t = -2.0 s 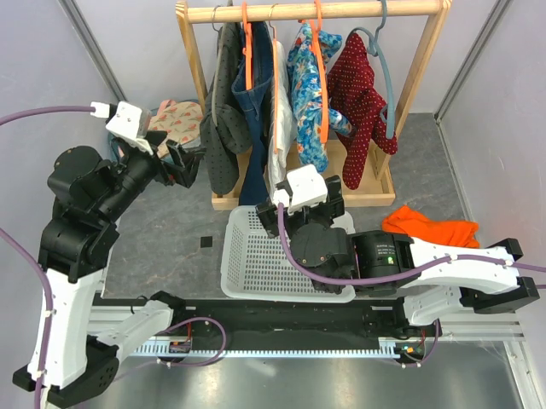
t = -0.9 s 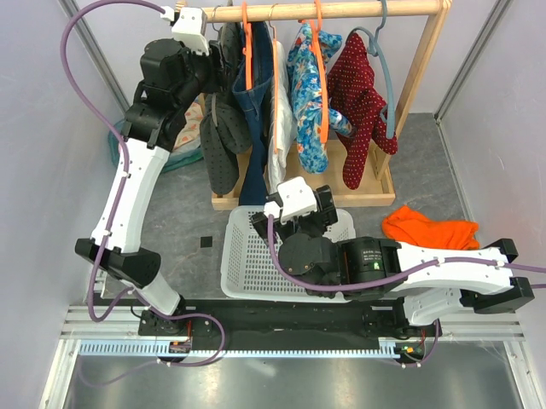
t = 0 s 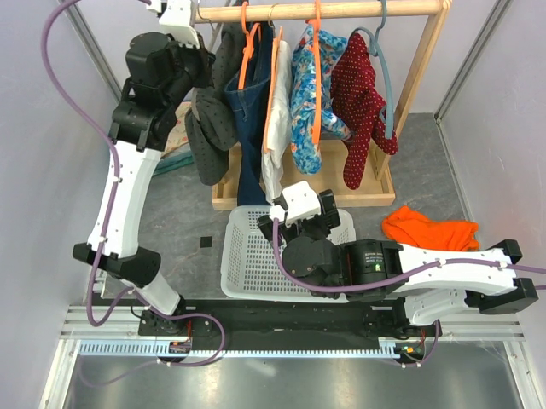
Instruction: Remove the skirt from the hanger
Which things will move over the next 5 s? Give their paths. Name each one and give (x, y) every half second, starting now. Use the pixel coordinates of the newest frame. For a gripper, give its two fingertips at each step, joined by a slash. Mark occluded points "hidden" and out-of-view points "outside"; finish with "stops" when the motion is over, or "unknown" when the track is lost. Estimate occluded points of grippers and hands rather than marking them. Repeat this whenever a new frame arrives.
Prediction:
grey dotted skirt: (215, 109) (191, 146) (189, 160) (188, 171) (188, 178) (198, 186) (253, 198) (336, 234) (281, 222) (284, 216) (299, 234)
grey hanger: (206, 58) (181, 100) (176, 118) (173, 133) (175, 141) (184, 146) (189, 136) (182, 124) (182, 107) (197, 93) (203, 81)
robot's left gripper: (213, 55)/(213, 55) (178, 113)/(178, 113) (151, 143)/(151, 143) (164, 152)/(164, 152) (163, 158)/(163, 158) (177, 161)/(177, 161) (181, 143)/(181, 143) (179, 146)/(179, 146) (175, 123)/(175, 123) (191, 104)/(191, 104) (199, 90)/(199, 90)
robot's right gripper: (273, 209)/(311, 194) (273, 209)/(313, 194) (239, 223)/(268, 207) (201, 208)/(220, 195) (186, 196)/(194, 191) (191, 198)/(192, 198) (229, 183)/(229, 183) (375, 162)/(375, 161) (277, 192)/(277, 192) (275, 196)/(275, 196) (291, 199)/(291, 198)

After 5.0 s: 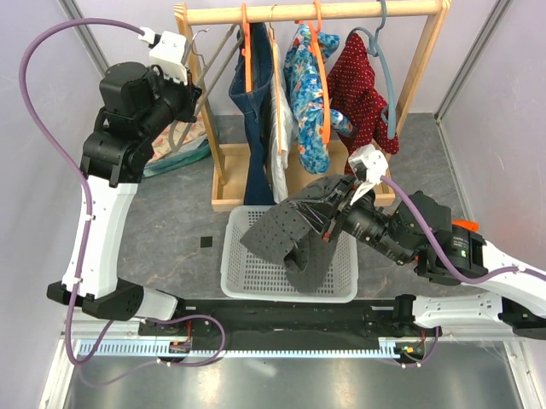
grey dotted skirt: (299, 233) (305, 244) (299, 250) (299, 251) (299, 251) (301, 250) stops
grey hanger: (203, 82) (201, 70) (206, 59) (209, 56) (208, 58) (204, 64) stops
blue denim skirt: (253, 108) (253, 108) (253, 108) (253, 108) (253, 108) (253, 108) (254, 108) (253, 108) (252, 108) (246, 108) (226, 124)
orange plastic hanger: (247, 49) (247, 49) (247, 49) (247, 49) (247, 49) (247, 49) (247, 49) (246, 49) (246, 49) (242, 49) (218, 57)
white ruffled skirt: (280, 123) (278, 123) (280, 123) (278, 123) (279, 123) (279, 123) (279, 123) (276, 122) (272, 120) stops
robot's left gripper: (199, 90)/(199, 90) (195, 78)/(195, 78) (203, 68)/(203, 68) (204, 64)/(204, 64) (196, 69)/(225, 76) (187, 49)/(220, 57) (239, 67)/(266, 75) (243, 65)/(249, 66) (245, 63)/(246, 64) (241, 61)/(242, 61) (211, 67)/(212, 67)
robot's right gripper: (291, 199)/(291, 198) (289, 203)/(290, 203) (281, 225)/(281, 224) (289, 242)/(289, 242) (289, 250)/(295, 247) (284, 253)/(313, 243) (271, 241)/(297, 225) (276, 238)/(302, 221) (279, 228)/(305, 211) stops

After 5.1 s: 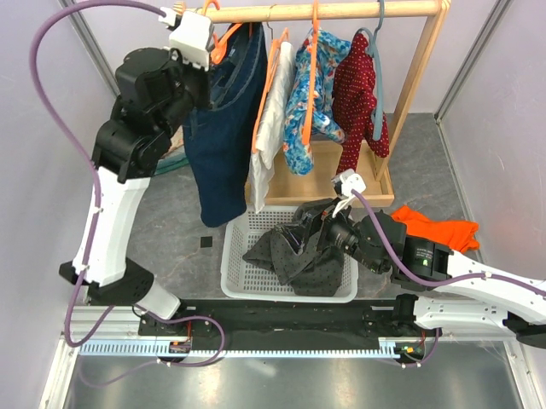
blue denim skirt: (224, 126) (203, 156) (202, 191) (202, 212) (203, 218) (203, 218) (203, 220) (216, 214) (240, 208) (269, 205) (309, 226)
orange plastic hanger: (215, 58) (192, 97) (191, 144) (196, 170) (195, 177) (195, 177) (196, 180) (207, 177) (212, 186) (200, 209) (188, 181)
orange hanger with metal hook: (267, 85) (270, 85) (277, 85) (283, 84) stops
robot's left gripper: (209, 69)/(211, 69) (182, 111)/(184, 112) (179, 164)/(180, 165) (184, 177)/(185, 178) (184, 184)/(185, 185) (184, 184)/(185, 185) (185, 186)/(186, 188) (200, 185)/(200, 186) (217, 178)/(218, 179) (167, 217)/(168, 219) (155, 191)/(156, 193)
robot's right gripper: (277, 225)/(304, 209) (275, 218)/(302, 201) (304, 156)/(329, 139) (242, 146)/(278, 128) (254, 132)/(290, 118) (264, 125)/(293, 116) (256, 129)/(265, 126) (259, 118)/(261, 117) (229, 132)/(231, 131) (317, 111)/(320, 110) (311, 124)/(313, 123)

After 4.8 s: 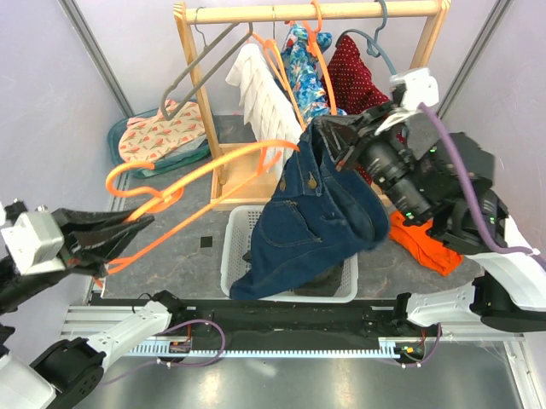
grey dotted skirt: (304, 251) (304, 251) (304, 251) (300, 251) (296, 251) (312, 251) (317, 251) (317, 251) (317, 251) (308, 251) (303, 252)
blue denim skirt: (311, 217) (303, 245) (301, 250) (296, 253) (291, 253) (310, 254) (317, 254) (317, 255) (317, 256) (308, 258) (303, 260)
orange plastic hanger: (196, 196) (169, 147) (189, 120) (208, 96) (219, 79) (222, 71) stops
white plastic basket: (289, 254) (289, 254) (289, 254) (286, 254) (283, 253) (303, 256) (310, 256) (310, 256) (310, 256) (302, 257) (296, 258)
robot's left gripper: (154, 209)/(155, 210) (151, 151)/(153, 152) (181, 122)/(182, 123) (201, 91)/(202, 91) (215, 67)/(216, 68) (216, 63)/(217, 63) (201, 59)/(221, 66) (183, 48)/(222, 61) (256, 67)/(287, 85) (256, 66)/(291, 84) (269, 76)/(288, 87)
robot's right gripper: (319, 116)/(321, 115) (282, 179)/(284, 178) (281, 243)/(282, 242) (257, 274)/(258, 273) (243, 272)/(244, 272) (271, 277)/(278, 272) (253, 271)/(274, 258) (289, 226)/(317, 218) (330, 234)/(357, 235) (309, 250)/(324, 248) (304, 251)/(318, 249)

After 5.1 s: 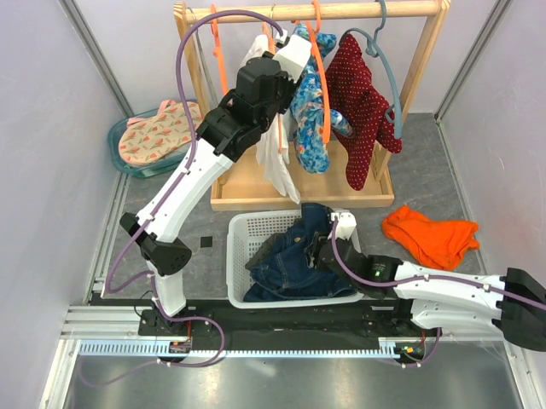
white ruffled skirt: (273, 119) (260, 113) (265, 112) (266, 98) (256, 101) (241, 121) (241, 143) (244, 152) (239, 158) (236, 161) (235, 164)
orange hanger with metal hook: (275, 85) (269, 81) (268, 80) (261, 70) (250, 71) (234, 87) (227, 100) (229, 117) (229, 121) (228, 124) (228, 126)
robot's left gripper: (270, 78)/(286, 86) (268, 80)/(268, 80) (259, 75)/(273, 82) (261, 77)/(261, 77) (251, 75)/(251, 75) (228, 96)/(228, 96) (213, 122)/(213, 122) (215, 137)/(215, 137) (214, 140)/(214, 140) (225, 142)/(225, 142) (221, 138)/(221, 138)
robot's right gripper: (305, 251)/(319, 250) (310, 251)/(324, 250) (312, 250)/(326, 249) (313, 249)/(327, 248) (312, 249)/(326, 248) (305, 247)/(332, 244) (276, 222)/(296, 211) (225, 198)/(245, 182) (225, 172)/(230, 169) (248, 167)/(250, 164) (274, 178)/(282, 161)

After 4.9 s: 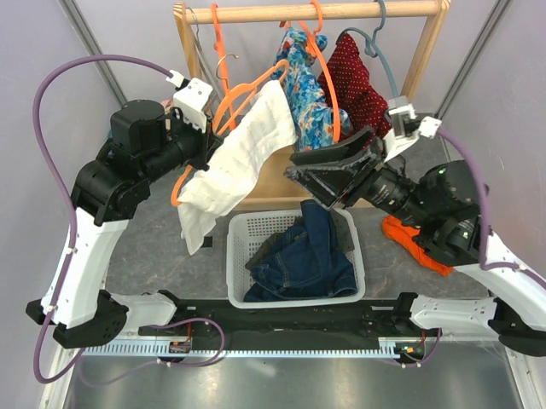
white ruffled skirt: (235, 164) (238, 165) (236, 165) (237, 167) (261, 145) (408, 248) (352, 241) (311, 214) (304, 225) (300, 246) (297, 249)
orange hanger with metal hook: (228, 126) (227, 123) (226, 123) (229, 130) (234, 124) (230, 123) (227, 111) (242, 88) (241, 82) (240, 82) (241, 77)
robot's left gripper: (222, 139)/(222, 139) (219, 136)/(219, 136) (216, 137)/(216, 137) (217, 142)/(217, 142) (223, 135)/(223, 135) (222, 135)/(222, 135) (220, 125)/(220, 125) (241, 94)/(241, 94) (237, 90)/(237, 90) (238, 92)/(238, 92) (240, 80)/(240, 80)
robot's right gripper: (283, 167)/(288, 154) (240, 219)/(256, 207) (227, 201)/(242, 190) (225, 165)/(225, 165) (278, 137)/(278, 137) (492, 159)/(492, 159) (350, 146)/(350, 146) (309, 157)/(309, 157) (294, 174)/(294, 174) (279, 227)/(279, 227) (278, 252)/(278, 252)

